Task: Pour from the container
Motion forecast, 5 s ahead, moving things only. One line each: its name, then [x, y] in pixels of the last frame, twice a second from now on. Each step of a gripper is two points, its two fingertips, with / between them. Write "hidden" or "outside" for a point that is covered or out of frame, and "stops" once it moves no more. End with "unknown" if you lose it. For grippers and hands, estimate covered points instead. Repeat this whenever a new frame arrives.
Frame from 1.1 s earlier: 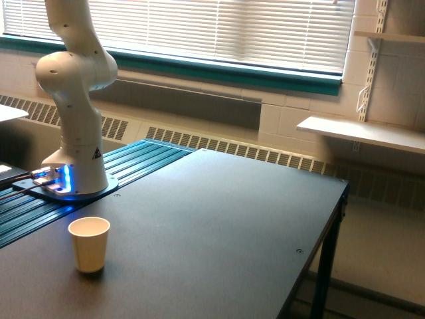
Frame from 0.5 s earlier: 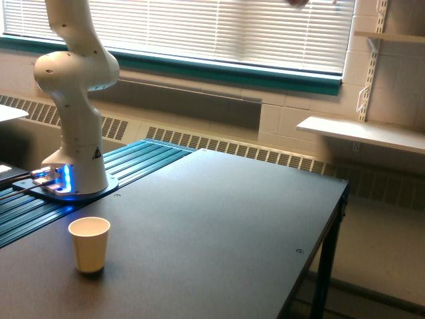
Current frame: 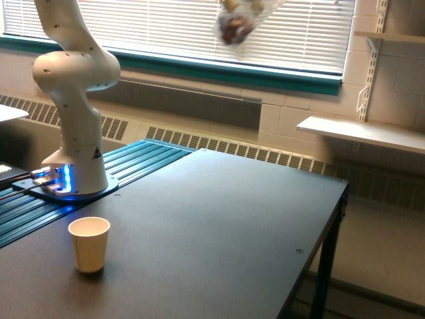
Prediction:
clear plastic cup: [246, 15] [188, 67] [150, 82] [124, 106] [113, 121] [110, 142] [111, 153] [106, 155] [93, 164] [82, 177] [77, 189]
wrapped candies: [236, 29] [176, 75] [136, 95] [110, 117] [99, 126] [98, 143] [102, 155] [97, 158] [85, 167] [76, 180] [71, 191]
gripper: [241, 13]/[244, 13] [185, 67]/[188, 68] [140, 86]/[144, 87] [116, 113]/[119, 114] [106, 122]/[110, 123] [104, 146]/[107, 146] [106, 154]/[109, 153] [103, 153]/[106, 153] [82, 167]/[86, 167] [63, 181]/[67, 181] [67, 184]/[71, 184]

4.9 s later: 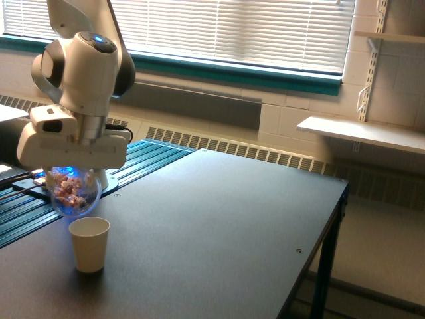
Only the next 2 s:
clear plastic cup: [74, 188] [88, 192] [92, 192] stops
wrapped candies: [68, 190] [83, 196] [91, 207] [87, 205] [96, 223]
gripper: [65, 183]/[69, 183] [78, 186]/[82, 186] [81, 187]/[84, 187] [80, 187]/[84, 187] [85, 185]/[89, 185]

